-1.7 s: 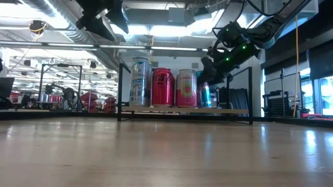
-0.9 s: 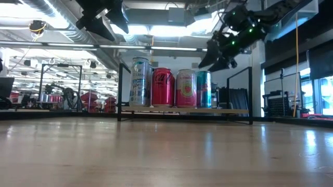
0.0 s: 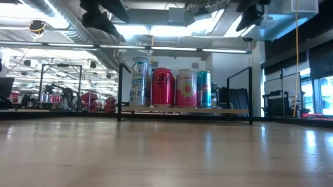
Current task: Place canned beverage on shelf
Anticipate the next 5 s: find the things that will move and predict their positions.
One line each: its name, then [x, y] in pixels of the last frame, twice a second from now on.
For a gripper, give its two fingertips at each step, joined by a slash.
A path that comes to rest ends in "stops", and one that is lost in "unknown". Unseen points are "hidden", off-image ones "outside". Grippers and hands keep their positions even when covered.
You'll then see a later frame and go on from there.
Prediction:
teal Red Bull can: hidden hidden hidden hidden hidden hidden [194, 2] [185, 1] [193, 9] [210, 40] [213, 75]
robot's left gripper: [120, 36]/[129, 23] [116, 24]/[119, 7] [119, 20]/[122, 2] [119, 20]/[121, 1] [119, 20]/[121, 2] [126, 17]/outside outside outside outside outside outside
robot's right gripper: [236, 13]/[235, 30] outside/[317, 17] outside outside outside outside outside outside outside [215, 24]/[216, 27] [206, 59]/[205, 59]

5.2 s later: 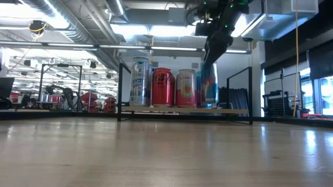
robot's left gripper: outside outside outside outside outside outside [96, 34]/[96, 34] [96, 41]/[96, 41] [92, 35]/[92, 35] [93, 42]/[93, 42] [89, 32]/[89, 32]
robot's right gripper: [205, 67]/[203, 67] [201, 69]/[200, 70] [202, 72]/[200, 73] [199, 66]/[197, 67] [194, 17]/[193, 27] [206, 7]/[206, 8] [231, 19]/[231, 21] [244, 43]/[244, 45] [258, 50]/[257, 52] [256, 56]/[256, 57] [256, 56]/[255, 57]

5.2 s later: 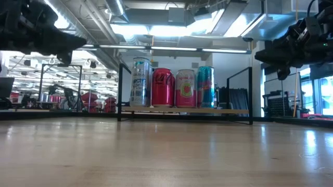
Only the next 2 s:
robot's left gripper: [86, 41]/[86, 41] [85, 50]/[85, 50] stops

